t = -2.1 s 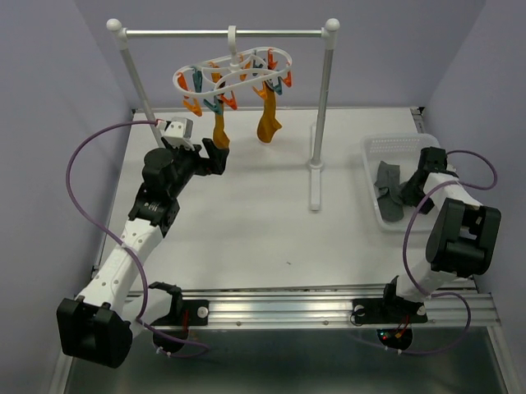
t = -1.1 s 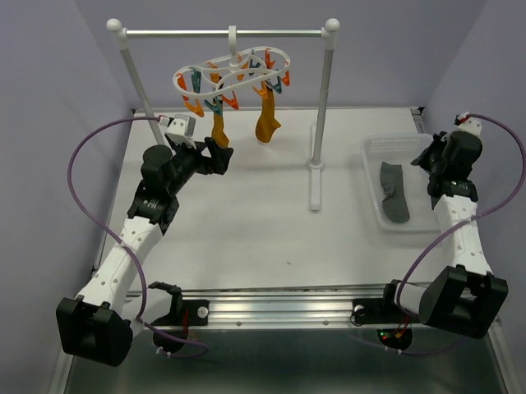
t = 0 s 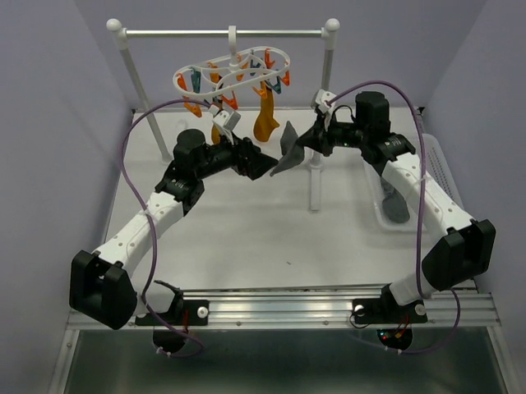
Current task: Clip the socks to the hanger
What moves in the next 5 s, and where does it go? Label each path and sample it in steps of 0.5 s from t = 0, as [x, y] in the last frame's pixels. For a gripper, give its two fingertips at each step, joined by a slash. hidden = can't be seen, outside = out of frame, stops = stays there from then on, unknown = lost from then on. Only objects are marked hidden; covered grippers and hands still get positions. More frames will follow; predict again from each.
gray sock: [288, 149] [285, 127] [282, 126] [273, 129] [264, 140] [266, 148] [269, 147] [264, 160] [255, 185] [254, 196] [254, 202]
robot's left gripper: [261, 149]/[278, 160] [266, 161]/[282, 160] [259, 163]/[269, 151] [260, 160]/[263, 142] [251, 156]/[250, 137] [253, 151]/[253, 146] [261, 133]/[261, 133] [265, 151]/[265, 151] [258, 176]/[258, 176] [261, 184]/[261, 184] [261, 185]/[261, 185]
robot's right gripper: [296, 141]/[296, 141] [289, 120]/[289, 120] [288, 113]/[288, 113] [275, 118]/[275, 118] [264, 133]/[264, 133] [266, 143]/[266, 143] [260, 166]/[273, 146] [282, 191]/[294, 158] [286, 192]/[291, 159] [277, 194]/[275, 161] [272, 187]/[270, 177]

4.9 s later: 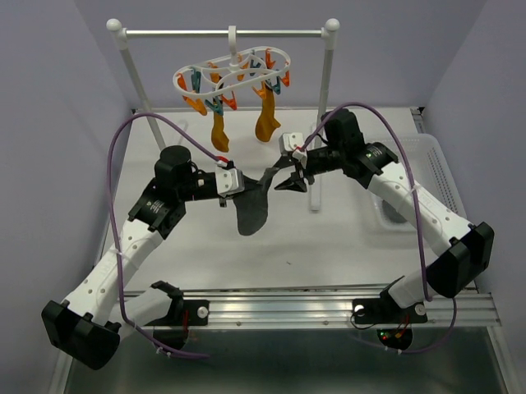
gray sock: [254, 203] [255, 197] [274, 194] [261, 181] [263, 186] [247, 182] [232, 179] [224, 175] [217, 172] [209, 167] [208, 167]
robot's left gripper: [261, 185]/[261, 185] [261, 183]/[261, 183] [255, 169]/[264, 201] [259, 157]/[273, 186] [263, 153]/[273, 167] [263, 157]/[263, 157] [229, 158]/[229, 158] [215, 155]/[215, 155] [211, 148]/[211, 148] [204, 147]/[204, 147] [203, 147]/[203, 147]
robot's right gripper: [273, 188]/[270, 171] [269, 180]/[269, 180] [269, 171]/[269, 171] [269, 162]/[269, 162] [269, 163]/[269, 163] [269, 169]/[273, 155] [263, 153]/[279, 128] [261, 119]/[284, 100] [248, 115]/[275, 99] [222, 114]/[251, 99] [217, 105]/[247, 93]

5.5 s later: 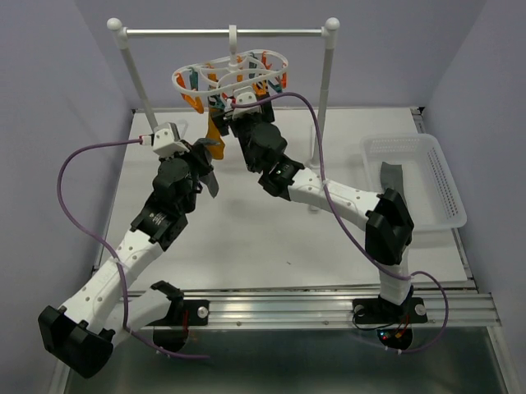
gray sock: [207, 166] [201, 151] [192, 122] [196, 114] [198, 107] stops
orange sock: [215, 126] [217, 124] [217, 125] [222, 121] stops
orange sock: hidden hidden [264, 117] [272, 115] [277, 113] [268, 109] [269, 108] stops
robot's left gripper: [200, 145]/[200, 145] [199, 140]/[199, 140] [181, 93]/[181, 93] [194, 77]/[194, 77] [185, 78]/[185, 78] [192, 79]/[192, 79] [197, 79]/[197, 79] [199, 80]/[199, 80] stops
robot's right gripper: [221, 105]/[252, 94] [239, 123]/[269, 110] [262, 124]/[292, 114] [265, 125]/[294, 115] [264, 100]/[293, 89] [258, 97]/[285, 84] [233, 113]/[259, 94] [226, 116]/[253, 101] [233, 109]/[261, 98] [222, 111]/[249, 97] [218, 105]/[246, 93]

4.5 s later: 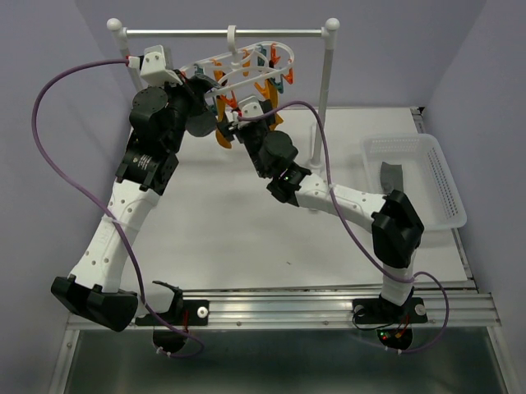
robot's right gripper: [222, 111]/[249, 97] [218, 105]/[246, 93] [224, 95]/[251, 87] [225, 95]/[247, 88] [228, 100]/[233, 98] [228, 96]/[233, 94] [229, 99]/[254, 91] [251, 108]/[277, 97] [270, 95]/[295, 83] [249, 104]/[272, 90] [250, 94]/[274, 83]

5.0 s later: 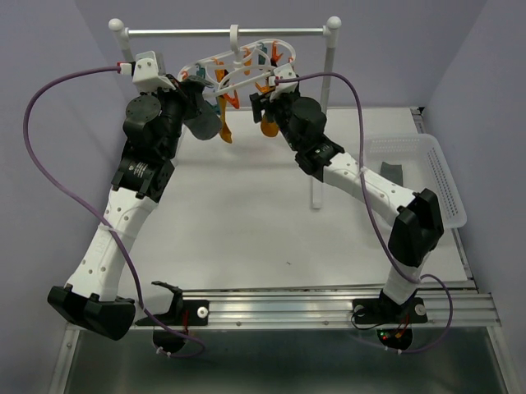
gray sock: [201, 111] [203, 111] [202, 111] [203, 112] [199, 113] [194, 123] [209, 141] [236, 160] [242, 162] [244, 159] [245, 156]
white oval clip hanger: [236, 70] [236, 70] [236, 70] [236, 69] [235, 68] [233, 68] [230, 69] [228, 70] [226, 70] [223, 71] [221, 73]
orange sock: [224, 112] [221, 120] [223, 115] [224, 116] [222, 112] [217, 115] [215, 119] stops
orange sock: [270, 109] [267, 110] [267, 109] [270, 110] [270, 108] [268, 110] [267, 114] [266, 114] [270, 117] [274, 120] [273, 121]
robot's left gripper: [192, 82]/[192, 82] [191, 82]/[191, 82] [191, 82]/[191, 82] [190, 82]/[190, 82] [190, 82]/[190, 82] [192, 93]/[192, 93] [197, 129]/[197, 129] [242, 148]/[242, 148] [246, 125]/[246, 125] [250, 135]/[250, 135] [246, 155]/[246, 155]
robot's right gripper: [250, 94]/[274, 83] [249, 87]/[272, 78] [251, 83]/[271, 75] [254, 78]/[269, 72] [259, 75]/[262, 73] [255, 77]/[259, 76] [254, 77]/[258, 76] [251, 79]/[255, 78] [245, 83]/[248, 82] [243, 84]/[246, 83] [240, 87]/[243, 85]

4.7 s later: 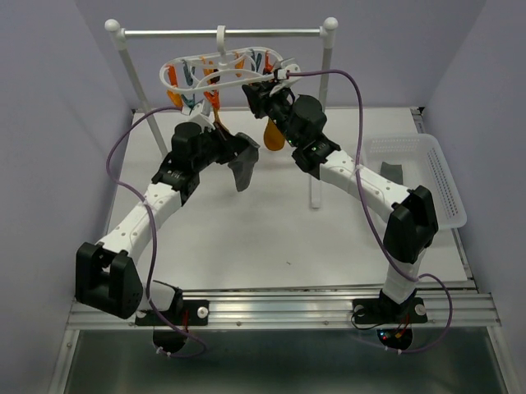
gray sock: [243, 159] [246, 154] [249, 149] [250, 145] [251, 140] [251, 149] [251, 159] [251, 156] [251, 148] [248, 146] [243, 148]
orange sock: [219, 119] [216, 119] [214, 120] [215, 121] [216, 122] hidden hidden hidden [203, 125] hidden hidden
orange sock: [274, 121] [273, 122] [273, 123] [273, 123] [274, 123] [265, 121] [254, 118] [250, 117] [250, 117] [256, 121] [264, 126]
robot's left gripper: [248, 144]/[248, 144] [248, 153]/[248, 153] [251, 132]/[251, 132] [253, 126]/[253, 126] [253, 118]/[253, 118] [251, 122]/[251, 122] [249, 138]/[249, 138] [244, 136]/[244, 136] [248, 114]/[248, 114] [246, 118]/[246, 118] [243, 126]/[243, 126]

